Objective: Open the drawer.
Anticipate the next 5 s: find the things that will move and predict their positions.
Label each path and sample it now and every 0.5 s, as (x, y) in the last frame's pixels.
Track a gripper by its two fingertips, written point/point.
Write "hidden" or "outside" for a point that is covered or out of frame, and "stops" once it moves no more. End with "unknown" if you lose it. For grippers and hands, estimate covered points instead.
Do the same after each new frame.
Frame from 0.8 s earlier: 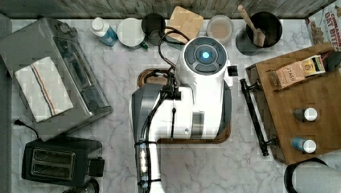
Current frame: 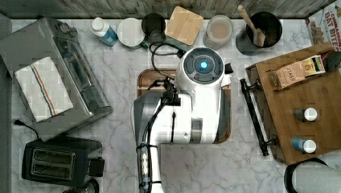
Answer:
gripper: (201, 99)/(176, 87) (212, 109)/(186, 107) (232, 105)/(208, 109) (250, 106)/(225, 113) (259, 108)/(237, 117) (271, 114)/(247, 121) (277, 116)/(253, 121) (272, 112)/(248, 116) (261, 105)/(238, 111) (257, 106)/(236, 111) (257, 107)/(235, 113)

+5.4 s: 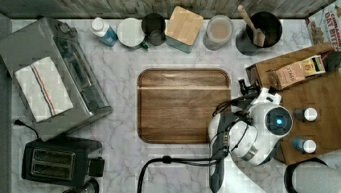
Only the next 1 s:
wooden drawer with black handle: (282, 108) (278, 110) (265, 114)
gripper: (257, 107)/(235, 114) (255, 111)/(234, 117) (239, 116)/(218, 121)

